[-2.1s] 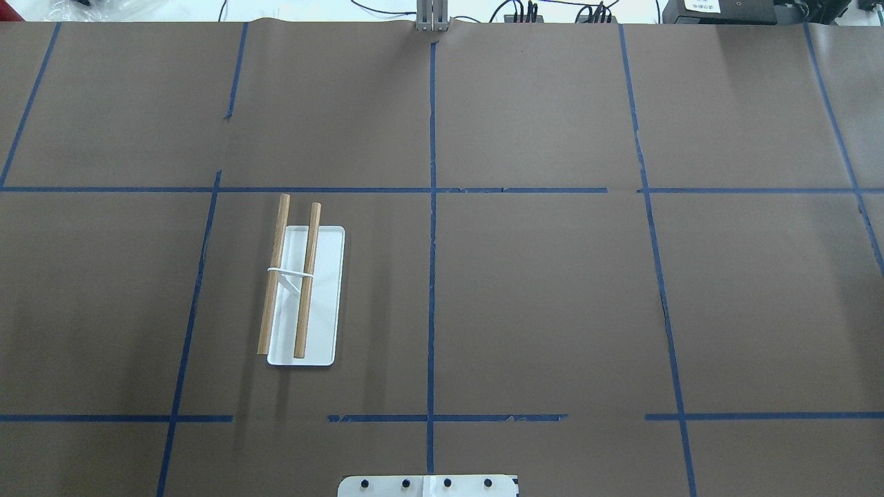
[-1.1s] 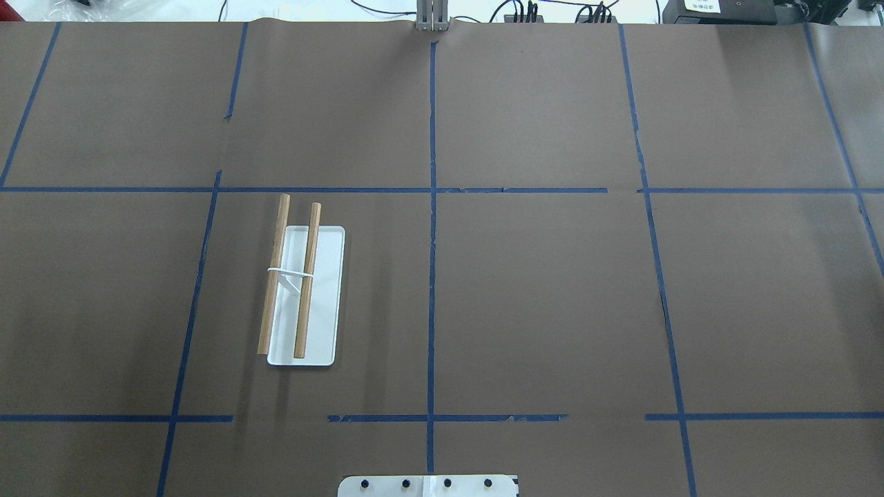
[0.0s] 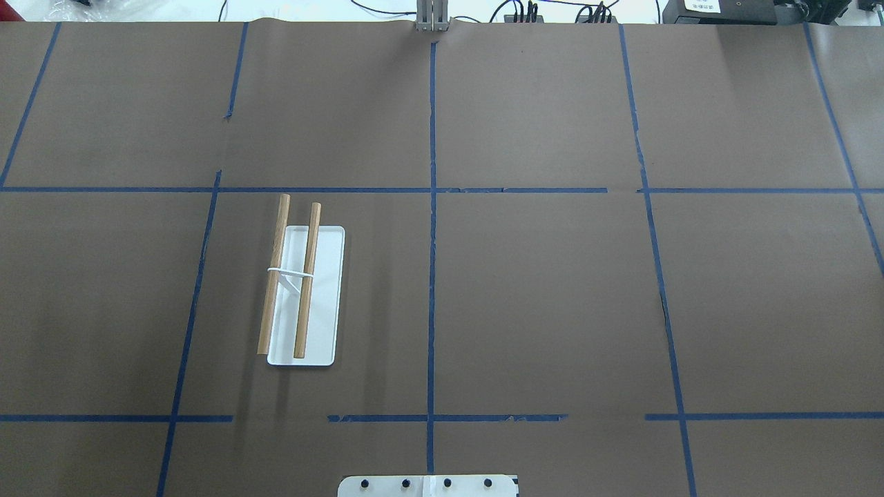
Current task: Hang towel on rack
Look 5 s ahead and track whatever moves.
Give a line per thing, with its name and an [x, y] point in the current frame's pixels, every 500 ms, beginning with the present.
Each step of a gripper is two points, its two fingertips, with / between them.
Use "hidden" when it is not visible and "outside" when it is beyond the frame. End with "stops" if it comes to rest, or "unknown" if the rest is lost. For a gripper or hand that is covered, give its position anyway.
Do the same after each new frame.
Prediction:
purple towel: hidden hidden hidden hidden hidden hidden hidden [829, 98] [713, 102] [597, 106] [511, 163]
robot's left gripper: outside outside outside outside outside outside outside outside outside/[20, 60] [98, 47]/[135, 23] [232, 63]/[265, 25]
robot's right gripper: outside outside outside outside outside outside outside [849, 83]/[856, 81] [713, 70]/[720, 67] [596, 98]/[604, 95] [509, 161]/[517, 157]

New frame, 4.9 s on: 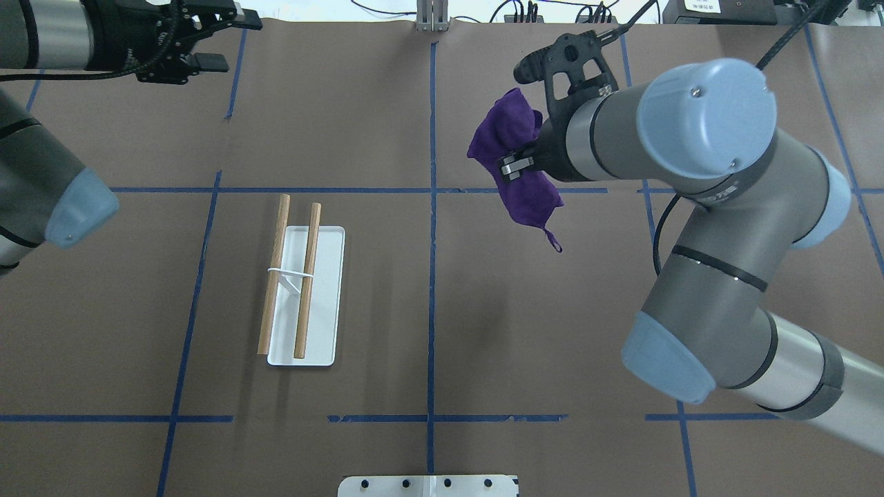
purple towel: [515, 160] [473, 187] [457, 191] [454, 194] [450, 198] [449, 199] [451, 200] [449, 202] [447, 202] [446, 202] [440, 205]
robot's left gripper: [221, 61]/[254, 23] [311, 98]/[347, 67] [381, 143]/[420, 127] [405, 161]/[443, 154] [414, 161]/[447, 157] [420, 169]/[451, 165] [435, 175]/[442, 174] [437, 179]/[439, 179] [437, 179]/[440, 179] [437, 179]/[440, 179] [431, 182]/[433, 182]
robot's right gripper: [516, 155]/[525, 152] [466, 187]/[474, 183] [453, 190]/[462, 186] [449, 193]/[458, 188] [445, 197]/[454, 192] [444, 198]/[452, 193] [445, 198]/[453, 193] [446, 201]/[456, 196] [431, 216]/[485, 186] [451, 225]/[508, 193] [537, 252]/[592, 220]

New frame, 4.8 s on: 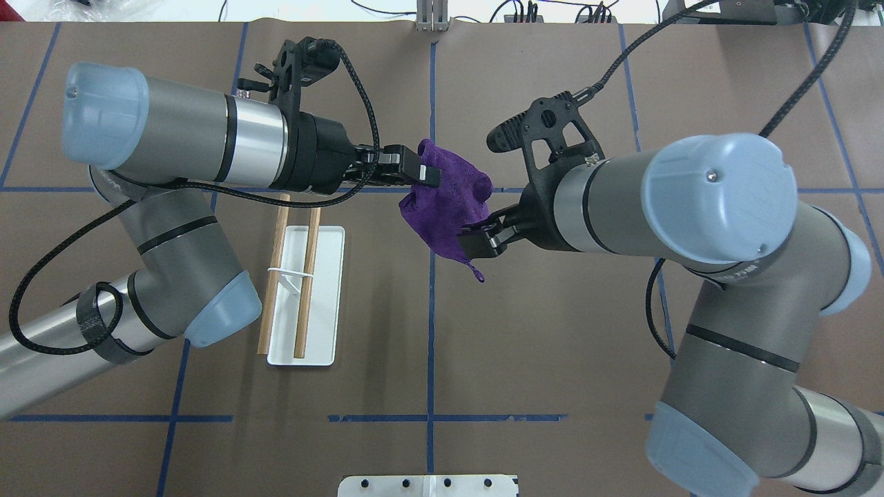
purple towel: [445, 202] [433, 209] [421, 217] [393, 231] [351, 249] [308, 268] [277, 270] [266, 262] [268, 263] [275, 270] [282, 276]
robot's left gripper: [436, 180]/[438, 180] [417, 183]/[420, 183] [411, 188]/[413, 188] [386, 223]/[389, 223] [335, 236]/[339, 237] [289, 256]/[292, 258] [250, 249]/[253, 252] [232, 238]/[236, 241] [241, 243]/[244, 246] [261, 252]/[264, 254] [270, 254]/[273, 256]
robot's right gripper: [494, 242]/[550, 210] [602, 242]/[658, 213] [665, 213]/[725, 186] [681, 212]/[743, 186] stops

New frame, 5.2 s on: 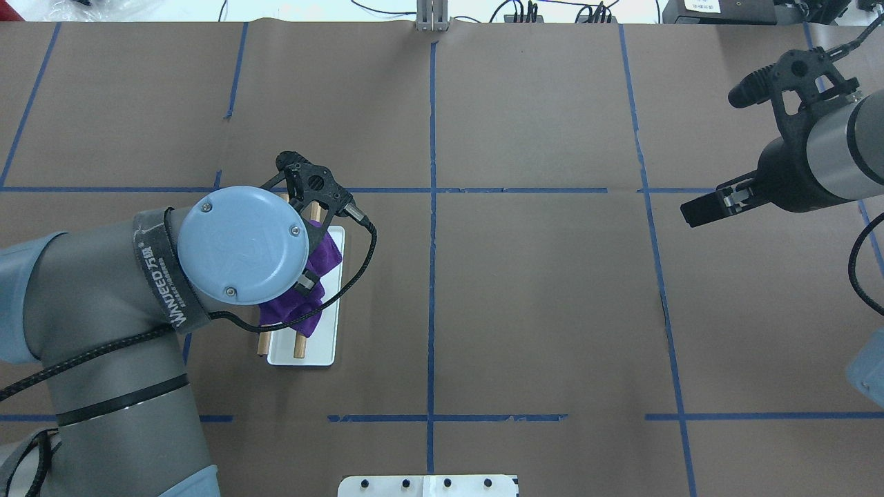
robot's left gripper: [269, 255]/[272, 257] [265, 257]/[268, 259] [259, 257]/[264, 261] [243, 242]/[281, 268] [215, 205]/[274, 243] [142, 119]/[206, 164] outside/[61, 101] outside outside outside outside
robot's right gripper: [686, 214]/[747, 188] [685, 215]/[747, 189] [685, 215]/[746, 189] [685, 216]/[747, 190] [709, 224]/[773, 202] [810, 190]/[876, 165] outside outside outside outside outside

